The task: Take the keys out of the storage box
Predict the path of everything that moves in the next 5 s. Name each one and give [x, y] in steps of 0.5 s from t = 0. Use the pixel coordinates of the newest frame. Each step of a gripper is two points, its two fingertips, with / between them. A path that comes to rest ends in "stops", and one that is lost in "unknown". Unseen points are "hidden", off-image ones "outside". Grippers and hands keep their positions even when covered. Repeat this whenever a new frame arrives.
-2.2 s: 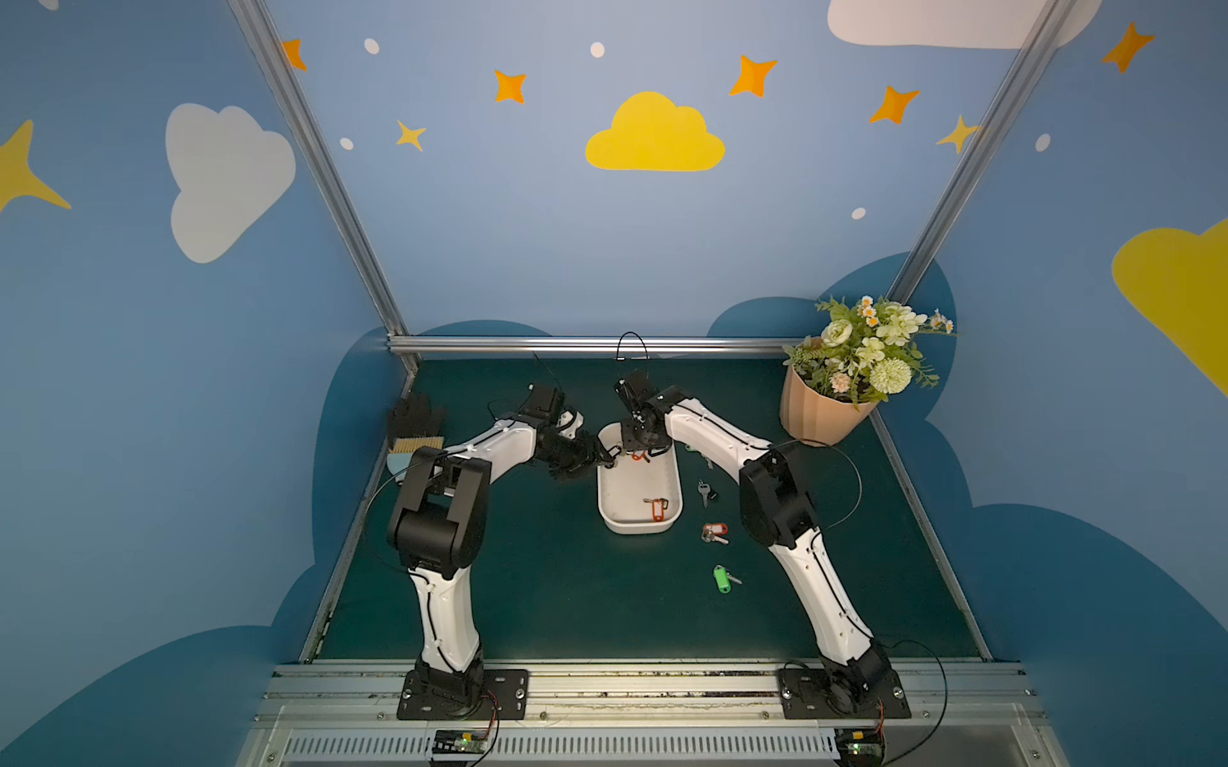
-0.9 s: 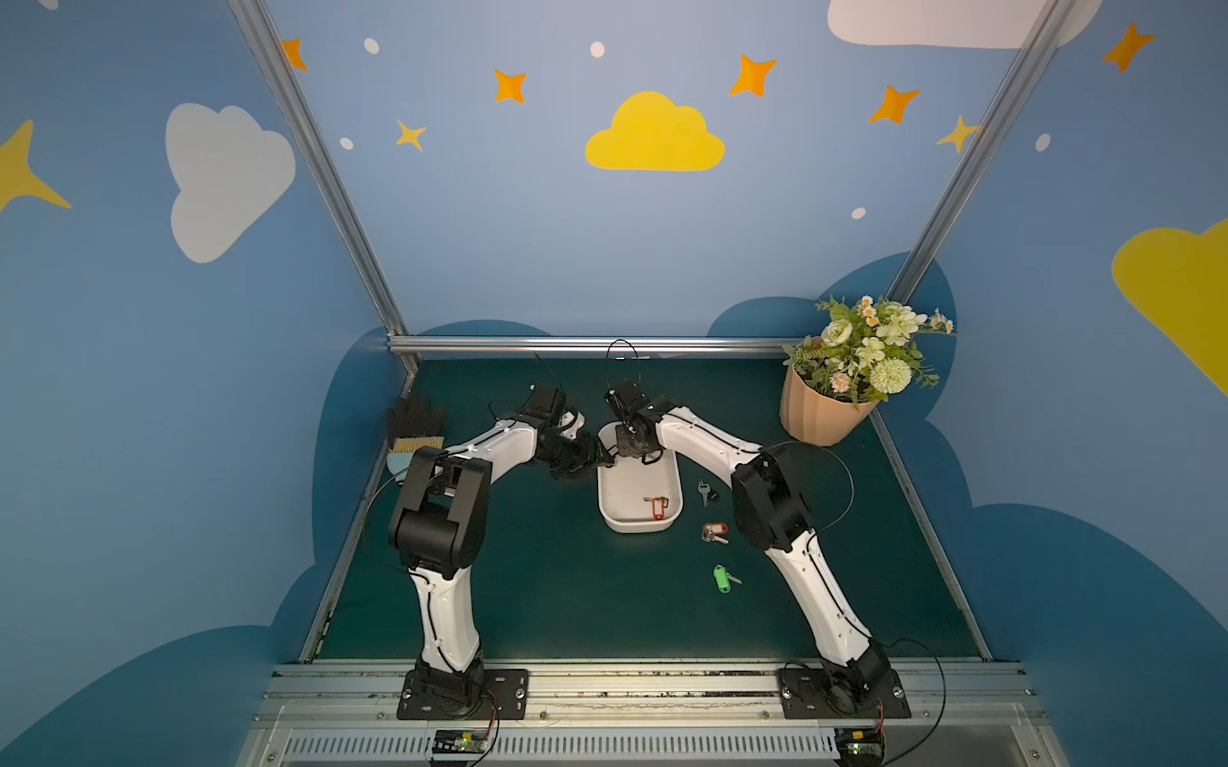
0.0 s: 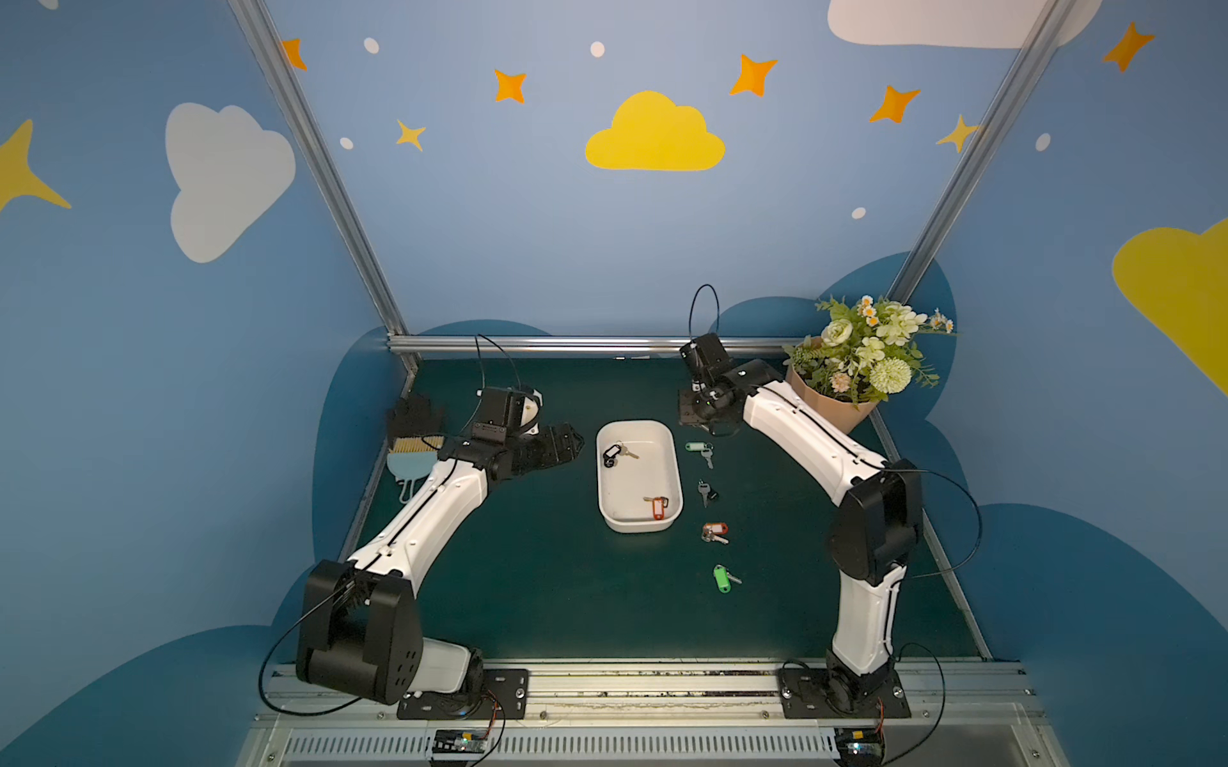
key with red tag: [691, 418] [739, 453] [742, 453] [739, 453] [739, 453] hidden hidden hidden hidden hidden hidden
left gripper: [583, 445]/[579, 433] [562, 453]/[556, 437] [562, 453]/[556, 437] [565, 454]/[560, 439] [581, 459]/[577, 450] [598, 463]/[594, 454] [604, 467]/[600, 459] stops
right gripper: [689, 418]/[697, 420] [727, 447]/[735, 447] [732, 446]/[741, 447] [722, 439]/[740, 442] [691, 420]/[712, 425] [636, 441]/[654, 443] [612, 451]/[629, 453] [608, 456]/[624, 456] [606, 458]/[621, 458] [613, 460]/[625, 458] [627, 455]/[641, 457]

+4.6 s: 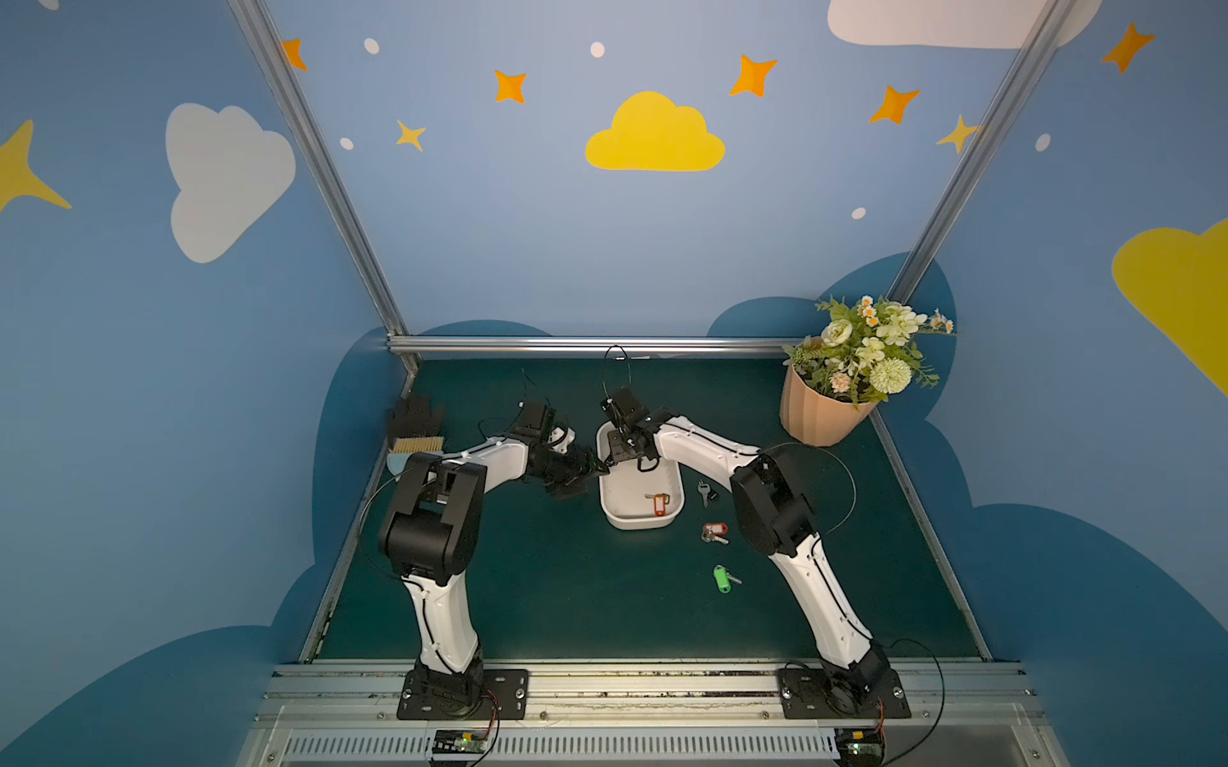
key with black and white tag: hidden [639, 456] [639, 456] [639, 456] [637, 455] [675, 426] [740, 483] [746, 490] stops
left gripper: [602, 474]/[599, 464] [606, 470]/[602, 461] [606, 470]/[602, 460] [606, 470]/[602, 460] [605, 470]/[601, 460] [592, 454]/[588, 444] [569, 465]/[564, 452] [570, 467]/[565, 454] [573, 468]/[570, 455] [586, 472]/[582, 461] [599, 476]/[595, 467]
right gripper: [614, 460]/[626, 458] [628, 454]/[643, 457] [632, 453]/[644, 456] [633, 454]/[641, 456] [631, 449]/[639, 451] [674, 422]/[682, 424] [738, 472]/[746, 476] [745, 480]/[753, 482] [739, 482]/[749, 484] [685, 473]/[697, 477] [631, 464]/[644, 469]

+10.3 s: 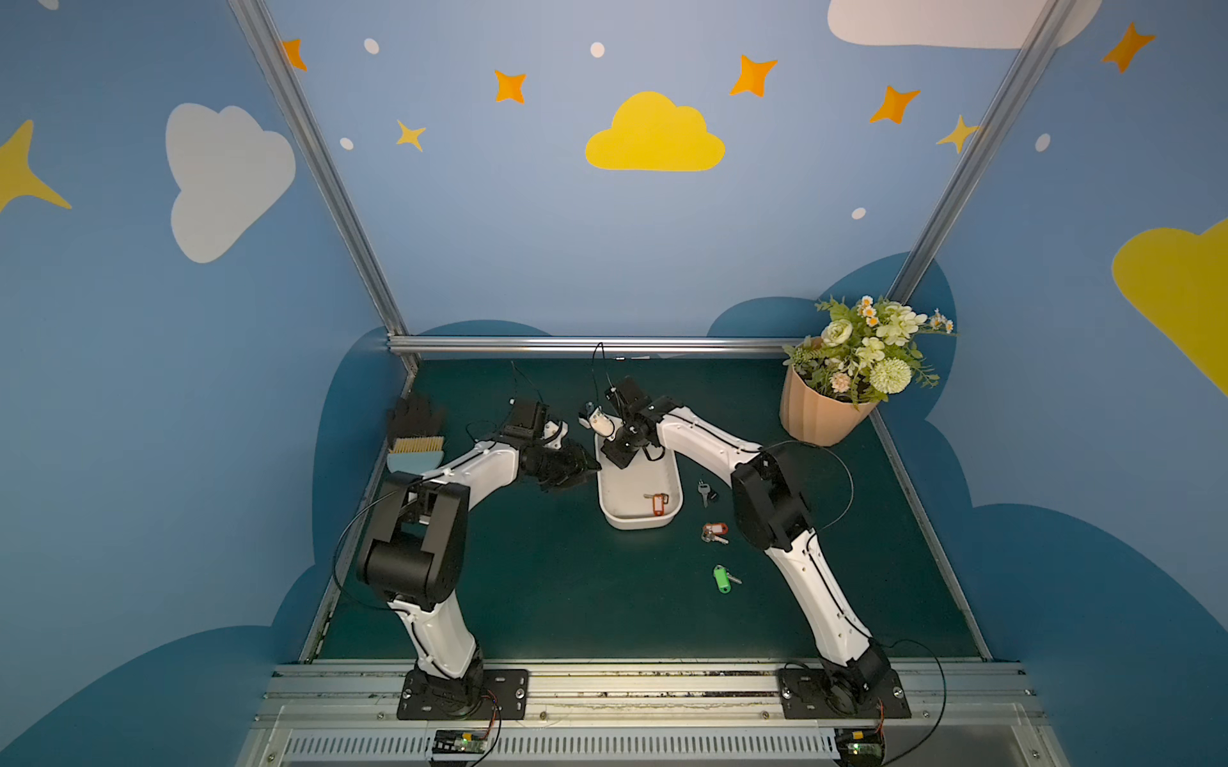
white storage box: [639, 474] [639, 474] [639, 474] [639, 474] [639, 474] [633, 472] [624, 468] [617, 471] [616, 485] [614, 499] [617, 499]
key with red tag: [658, 502] [658, 502] [658, 502] [658, 502] [658, 502] [649, 503] [633, 504] [625, 500] [629, 489] [633, 477] [637, 476]
left gripper: [599, 470]/[595, 462] [599, 462]/[595, 454] [599, 454]/[595, 446] [606, 452]/[602, 444] [604, 456]/[606, 448] [596, 455]/[602, 447] [588, 449]/[595, 442] [583, 450]/[590, 445] [581, 462]/[589, 459] stops
right gripper: [612, 460]/[620, 466] [626, 441]/[633, 447] [708, 473]/[717, 476] [752, 510]/[762, 512] [755, 526]/[765, 528] [752, 519]/[764, 521] [751, 507]/[769, 509] [747, 498]/[768, 500] [738, 490]/[760, 493] [729, 483]/[752, 487] [691, 477]/[712, 480]

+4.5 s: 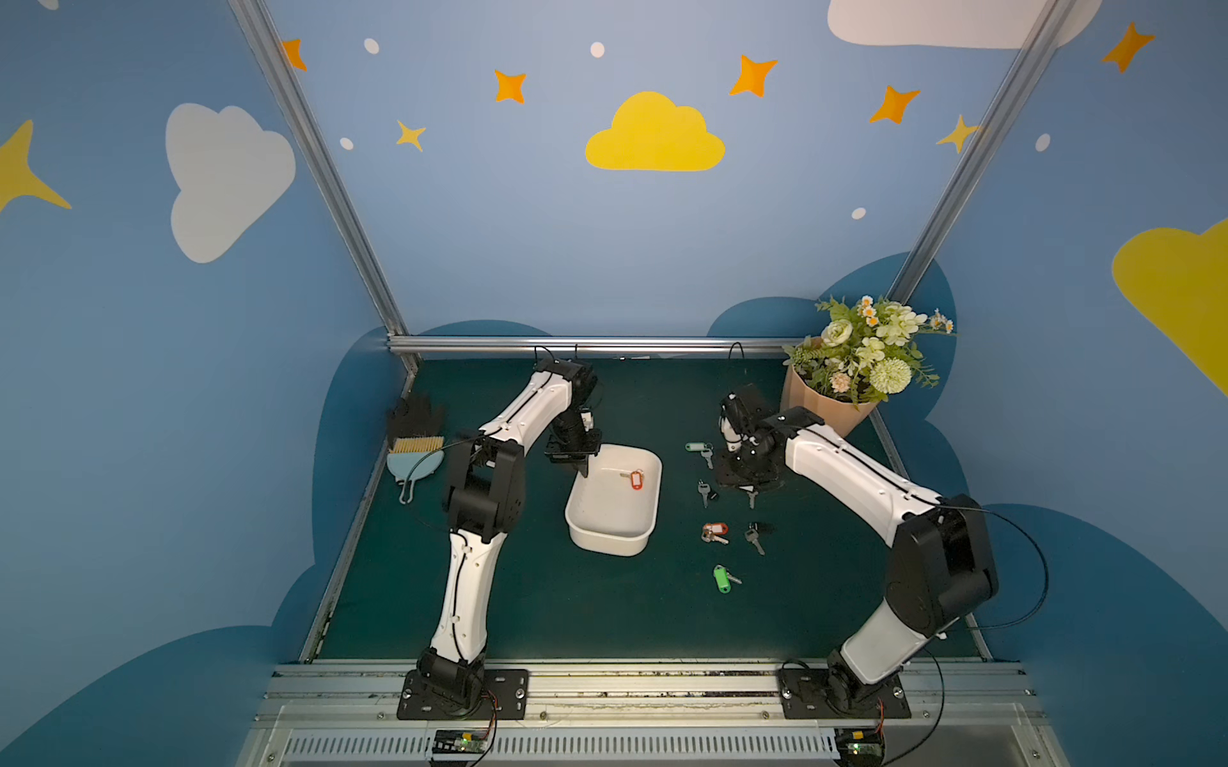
left gripper: [579, 474]/[587, 474] [582, 471]/[589, 469] [584, 467]/[592, 464] [585, 463]/[588, 457] [583, 460]/[584, 453] stops
right gripper: [729, 483]/[752, 487] [691, 477]/[712, 480] [653, 471]/[671, 473] [634, 469]/[651, 470] [631, 473]/[647, 473] stops

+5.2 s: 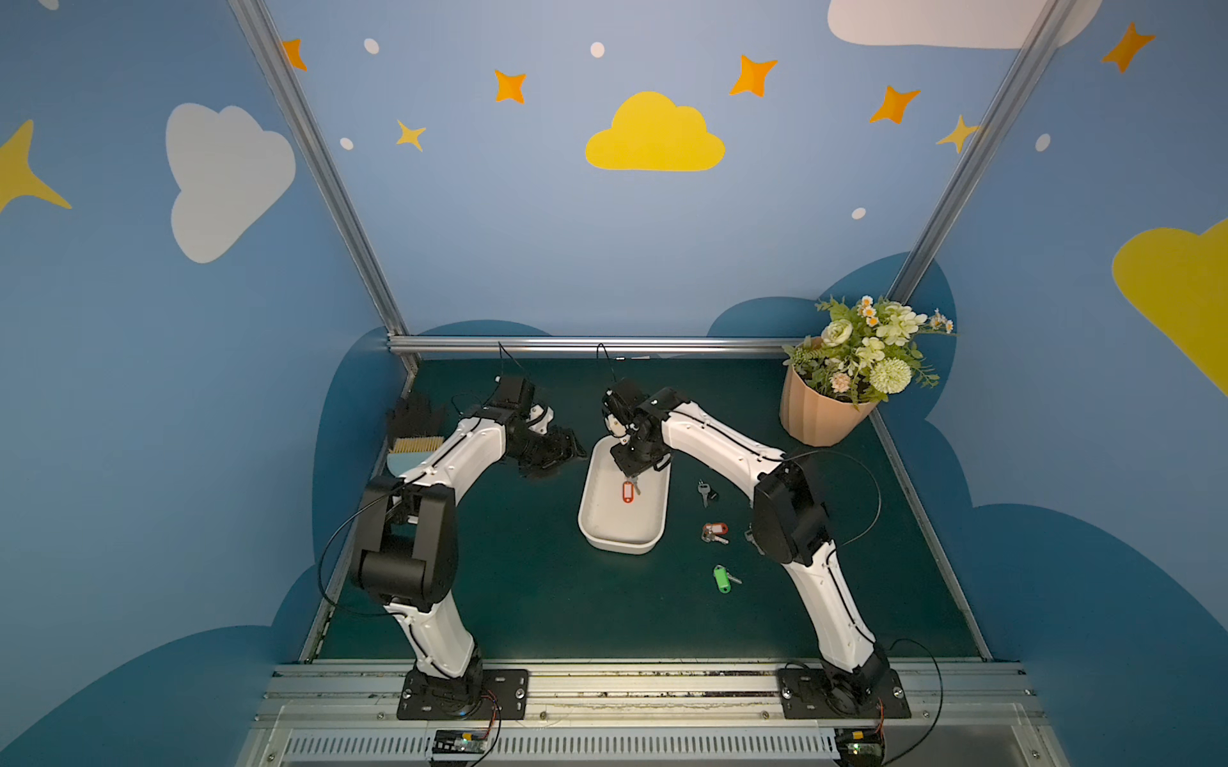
key with red tag: [629, 489] [629, 489] [630, 489] [632, 489] [643, 485] [683, 466] [775, 552] [777, 584] stops
left gripper: [583, 456]/[581, 447] [583, 456]/[581, 447] [583, 456]/[581, 447] [583, 456]/[581, 447] [582, 457]/[580, 447] [578, 460]/[574, 451] [562, 464]/[558, 453] [561, 463]/[558, 452] [560, 462]/[556, 451] [559, 462]/[555, 450] [540, 473]/[533, 457]
right gripper: [624, 474]/[641, 472] [619, 476]/[636, 472] [617, 484]/[633, 481] [620, 485]/[631, 481] [629, 483]/[639, 478] [666, 470]/[677, 464] [766, 543]/[775, 543] [772, 570]/[781, 570] [768, 570]/[780, 571] [766, 561]/[785, 564] [785, 540]/[802, 541]

